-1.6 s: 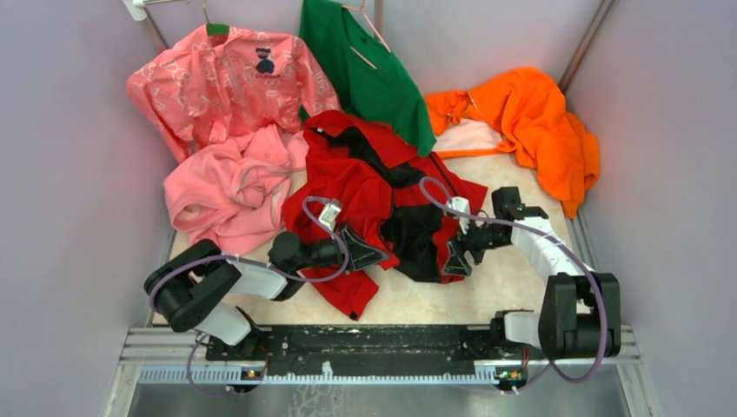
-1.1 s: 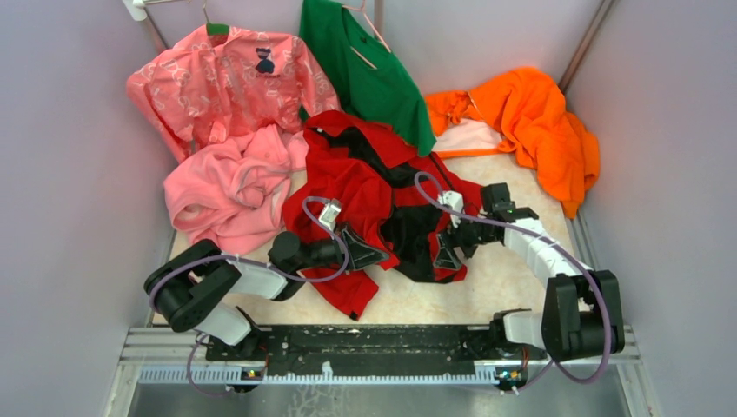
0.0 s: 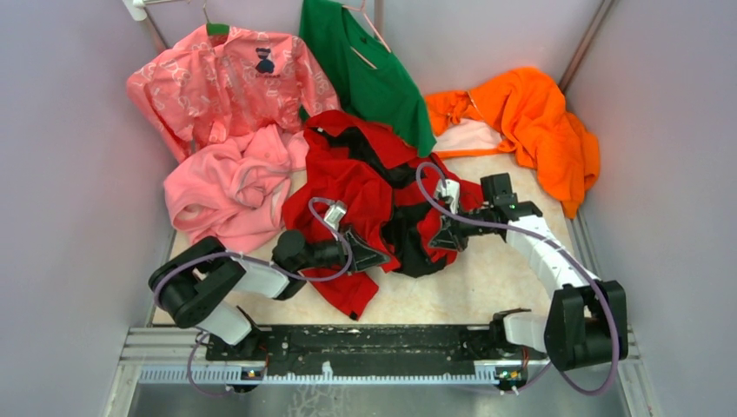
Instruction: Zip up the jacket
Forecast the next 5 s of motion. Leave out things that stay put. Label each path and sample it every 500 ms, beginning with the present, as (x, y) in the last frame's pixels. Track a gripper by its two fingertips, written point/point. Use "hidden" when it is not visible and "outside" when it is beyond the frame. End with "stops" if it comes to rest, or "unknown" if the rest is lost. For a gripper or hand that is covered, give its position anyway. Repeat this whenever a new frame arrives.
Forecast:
robot's right gripper: (427, 244)/(427, 244) (421, 239)/(421, 239) (419, 248)/(421, 244) (418, 263)/(424, 251) (418, 263)/(418, 263) (410, 247)/(410, 247) (408, 239)/(408, 239) stops

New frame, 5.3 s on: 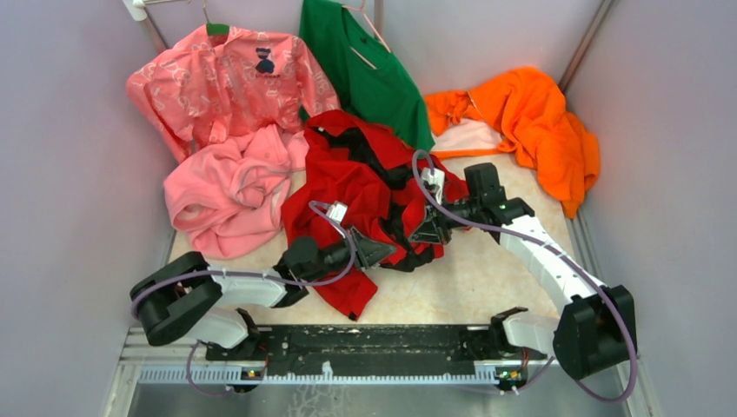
robot's left gripper: (396, 247)/(396, 247) (397, 247)/(397, 247) (397, 249)/(397, 249) (396, 250)/(396, 250) (398, 251)/(398, 251) (400, 255)/(400, 255) (401, 256)/(401, 256) (405, 255)/(405, 255) (410, 262)/(410, 262) (389, 250)/(389, 250) (389, 260)/(389, 260)

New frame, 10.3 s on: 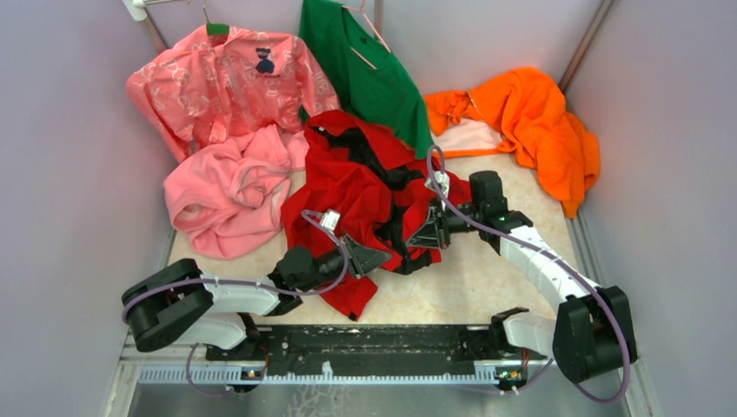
robot's left gripper: (392, 254)/(392, 254) (392, 256)/(392, 256) (394, 257)/(394, 257) (397, 260)/(397, 260) (400, 259)/(400, 259) (405, 264)/(405, 264) (399, 265)/(399, 266) (395, 265)/(402, 271) (385, 264)/(395, 273) (378, 269)/(388, 279) (389, 280)/(401, 280)

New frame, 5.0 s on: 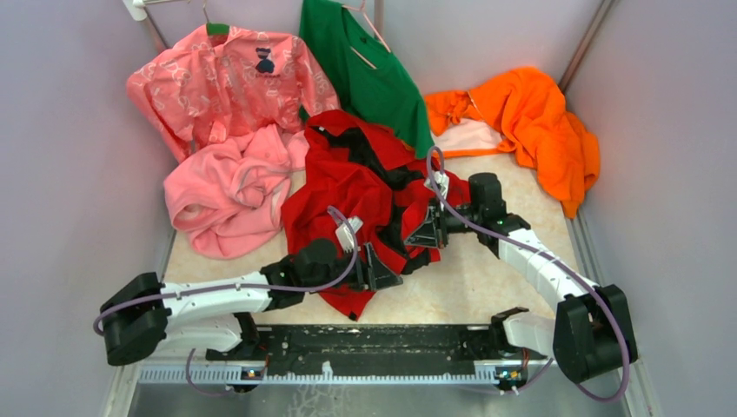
robot's left gripper: (389, 280)/(402, 279) (398, 267)/(403, 265) (402, 263)/(402, 263) (405, 268)/(405, 268) (397, 267)/(397, 267) (394, 268)/(394, 268) (394, 270)/(394, 270) (383, 277)/(389, 277) (366, 266)/(374, 273) (386, 272)/(393, 292) (391, 276)/(398, 292)

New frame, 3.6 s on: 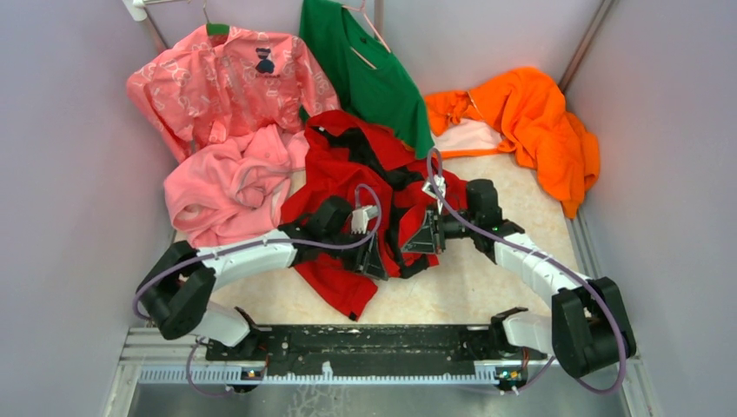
robot's left gripper: (380, 276)/(387, 277) (367, 261)/(375, 270) (389, 274)/(396, 293) (391, 274)/(399, 290) (396, 283)/(408, 297) (392, 300)/(400, 300) (375, 272)/(388, 270) (386, 272)/(398, 272) (395, 270)/(403, 271) (400, 270)/(404, 270) (404, 272)/(404, 272)

